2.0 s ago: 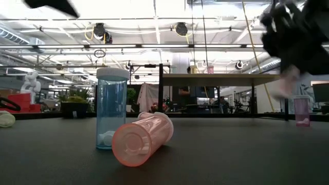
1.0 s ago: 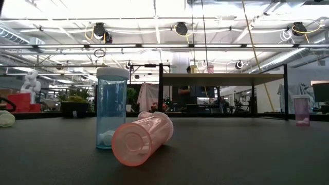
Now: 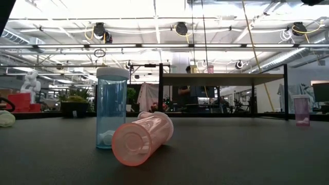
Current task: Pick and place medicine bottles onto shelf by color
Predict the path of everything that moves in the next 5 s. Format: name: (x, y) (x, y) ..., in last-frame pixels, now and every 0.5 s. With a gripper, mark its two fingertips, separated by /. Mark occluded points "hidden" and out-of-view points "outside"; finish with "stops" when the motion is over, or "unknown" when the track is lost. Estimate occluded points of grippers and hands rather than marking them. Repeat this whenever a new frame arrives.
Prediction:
robot's left gripper: outside outside outside outside outside outside outside outside outside (171, 0)/outside (170, 4)/outside

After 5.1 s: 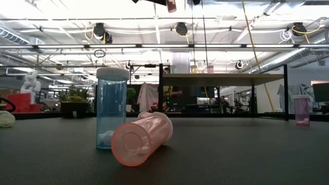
orange medicine bottle: (171, 3) (191, 13) (221, 39) (224, 49) (228, 59) (228, 66) (229, 69) stops
robot's left gripper: (169, 5)/outside (159, 3)/outside (141, 9)/(148, 4) (139, 17)/(144, 15) (138, 17)/(142, 14) (136, 18)/(141, 15) (136, 19)/(142, 15) (138, 17)/(143, 13) stops
robot's right gripper: outside outside/(196, 2) (218, 30)/(221, 32) (225, 49)/(230, 51) (228, 52)/(233, 53) (225, 61)/(230, 62) (227, 66)/(232, 66) stops

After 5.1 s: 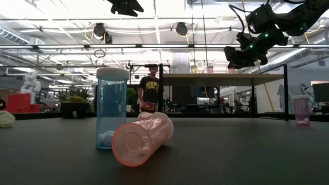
robot's left gripper: (138, 16)/(144, 12) (138, 16)/(144, 12) (139, 15)/(145, 11) (138, 11)/(144, 6) outside outside outside (67, 29)/(81, 19) (96, 59)/(78, 39) (102, 108)/(55, 102) (123, 126)/(83, 129)
robot's right gripper: (228, 67)/(233, 68) (228, 67)/(234, 68) (227, 64)/(234, 65) (232, 46)/(238, 47) (221, 17)/(226, 19) outside/(210, 6) (220, 10)/(217, 23) (189, 3)/(192, 16) (194, 2)/(196, 16) outside/(196, 8) outside/(196, 8)

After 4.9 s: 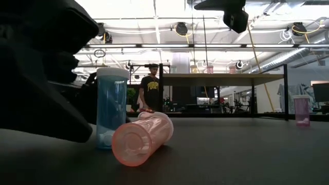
blue medicine bottle: (112, 108) (119, 108) (122, 107) (122, 107) (123, 107) (127, 104) (144, 87) (160, 70) (173, 58) (174, 67) (174, 67)
robot's left gripper: (122, 125)/(76, 129) (122, 127)/(104, 128) (126, 116)/(101, 109) (131, 91)/(105, 80) (130, 81)/(112, 74) (129, 80)/(115, 74) (148, 35)/(145, 27) (165, 25)/(168, 22) (176, 50)/(179, 49) (174, 60)/(177, 60) (174, 60)/(178, 59)
robot's right gripper: outside/(196, 7) outside/(197, 6) outside/(197, 6) outside/(197, 7) outside/(198, 6) outside/(198, 6) outside outside outside outside outside

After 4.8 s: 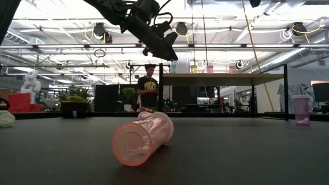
yellow medicine bottle: (5, 119) (5, 119) (5, 119) (5, 119) (5, 119) (5, 119) (5, 119) (6, 119) (10, 119) (23, 117) (56, 107)
robot's left gripper: (174, 60)/(177, 59) (173, 62)/(178, 61) (173, 59)/(178, 57) (158, 37)/(164, 27) (82, 30)/(96, 23) (24, 51)/(57, 48) outside/(39, 98) outside/(25, 118) outside/(14, 124) (2, 126)/(16, 124) (44, 116)/(53, 112)
robot's right gripper: outside outside outside outside outside outside/(197, 5) (196, 4)/(200, 15) (198, 7)/(201, 18) (197, 6)/(201, 18) (197, 4)/(201, 17) outside/(198, 10)

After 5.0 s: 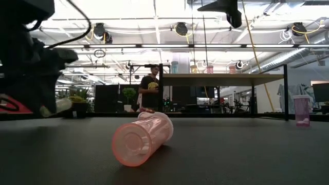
yellow medicine bottle: (56, 107) (114, 24) (131, 2) hidden hidden hidden hidden (173, 2) (191, 37) (197, 56) (195, 66)
robot's left gripper: (44, 116)/(53, 112) (123, 34)/(123, 25) outside outside outside outside (163, 0)/outside (157, 25)/(161, 3) (153, 34)/(158, 17) (153, 34)/(158, 18) (152, 38)/(157, 22)
robot's right gripper: outside/(198, 10) outside/(185, 4) outside outside outside outside outside outside (195, 32)/(198, 34) (196, 53)/(199, 55) (194, 63)/(196, 64)

